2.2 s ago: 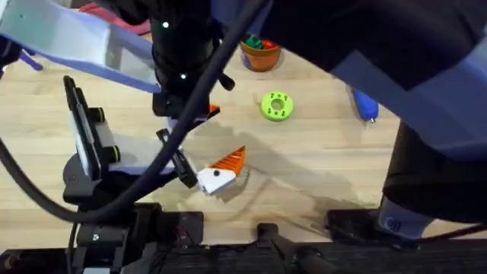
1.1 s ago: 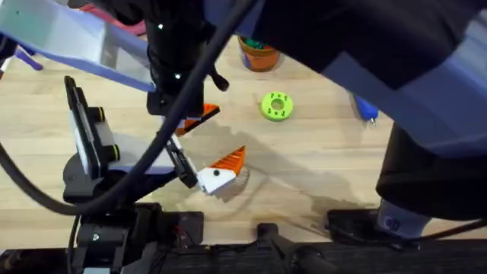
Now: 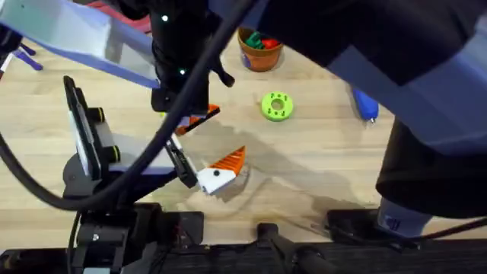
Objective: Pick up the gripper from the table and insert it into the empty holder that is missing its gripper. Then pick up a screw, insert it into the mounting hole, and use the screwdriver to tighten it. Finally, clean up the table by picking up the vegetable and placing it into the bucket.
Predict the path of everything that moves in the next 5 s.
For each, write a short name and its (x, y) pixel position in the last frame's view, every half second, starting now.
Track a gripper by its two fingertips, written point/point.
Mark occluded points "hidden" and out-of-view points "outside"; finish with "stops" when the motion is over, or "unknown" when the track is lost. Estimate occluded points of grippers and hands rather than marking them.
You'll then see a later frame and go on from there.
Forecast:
right gripper: (180, 114)/(182, 115) (180, 114)/(182, 115) (179, 115)/(181, 116) (178, 116)/(180, 116) (176, 115)/(178, 116) (176, 115)/(179, 116) (179, 122)/(182, 123) (179, 126)/(182, 127) (181, 101)/(183, 103) (208, 91)/(210, 92) (251, 84)/(252, 87)

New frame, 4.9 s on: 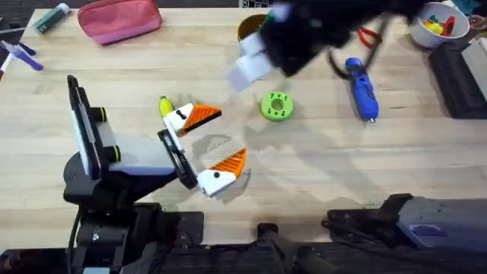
small black screw: (180, 114) (180, 114) (180, 114) (188, 126) (194, 135) stops
left gripper: (221, 112)/(246, 148) (221, 112)/(246, 148) (221, 112)/(246, 148) (227, 120)/(239, 137) (232, 126)/(233, 129) stops
right gripper: (235, 86)/(237, 88) (314, 78)/(315, 80) (320, 73)/(322, 75) (320, 73)/(322, 75) (322, 73)/(330, 76) (333, 75)/(368, 77) (351, 65)/(399, 69) (353, 67)/(398, 64) (350, 75)/(391, 69) (342, 85)/(378, 80) (344, 84)/(374, 81)

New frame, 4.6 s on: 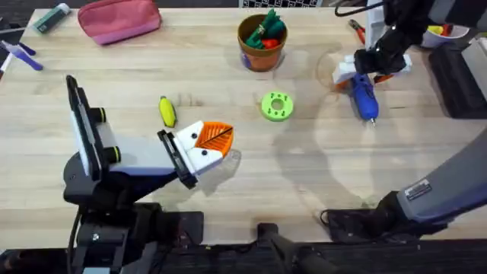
blue electric screwdriver: (362, 91) (362, 89) (361, 87) (361, 84) (341, 23) (288, 2) (242, 16) (201, 37) (161, 55) (158, 56) (154, 58)
right gripper: (341, 88)/(376, 82) (344, 84)/(374, 80) (347, 80)/(372, 78) (351, 76)/(371, 76) outside outside outside (177, 2)/(178, 0) (139, 44)/(160, 6) (139, 52)/(159, 14) (139, 59)/(158, 23)

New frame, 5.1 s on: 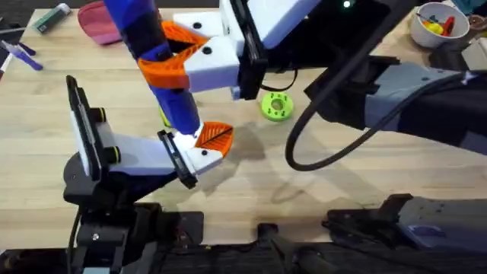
blue electric screwdriver: (154, 58) (154, 58) (154, 59) (153, 62) (157, 62) (153, 65) (153, 65) (148, 64) (181, 39) (224, 26) (303, 58)
right gripper: (139, 61)/(158, 24) (139, 61)/(158, 24) (139, 62)/(158, 25) (140, 66)/(158, 29) (145, 68)/(162, 30) (142, 73)/(158, 33) (143, 75)/(158, 34) (135, 69)/(152, 30) (158, 31)/(173, 13) (197, 12)/(209, 5) (285, 67)/(297, 34)

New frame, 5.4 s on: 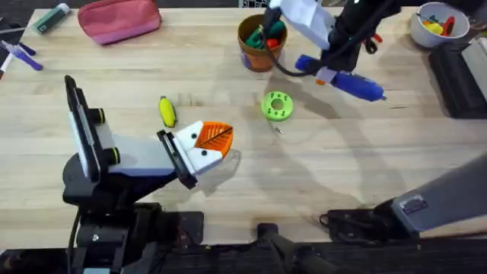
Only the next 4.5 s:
blue electric screwdriver: (340, 78) (337, 97) stops
yellow toy vegetable: (167, 112) (167, 112) (167, 112) (167, 112) (167, 112) (167, 112) (167, 112) (167, 112) (165, 111) (167, 79)
small black screw: (194, 135) (194, 135) (192, 132) (176, 113) (136, 103) hidden hidden hidden hidden hidden
left gripper: (232, 126)/(233, 129) (232, 126)/(233, 129) (230, 125)/(234, 132) (213, 104)/(240, 137) (175, 94)/(215, 112) (140, 91)/(188, 97) (125, 96)/(173, 95) (142, 114)/(179, 107) (159, 110)/(172, 110) (161, 75)/(174, 77)
right gripper: (320, 84)/(326, 65) (319, 103)/(324, 86) (315, 105)/(324, 81) (308, 48)/(310, 32) (314, 34)/(311, 22) (319, 57)/(315, 45) (318, 80)/(316, 68) (336, 97)/(335, 86) (343, 98)/(343, 88) (343, 96)/(343, 85)

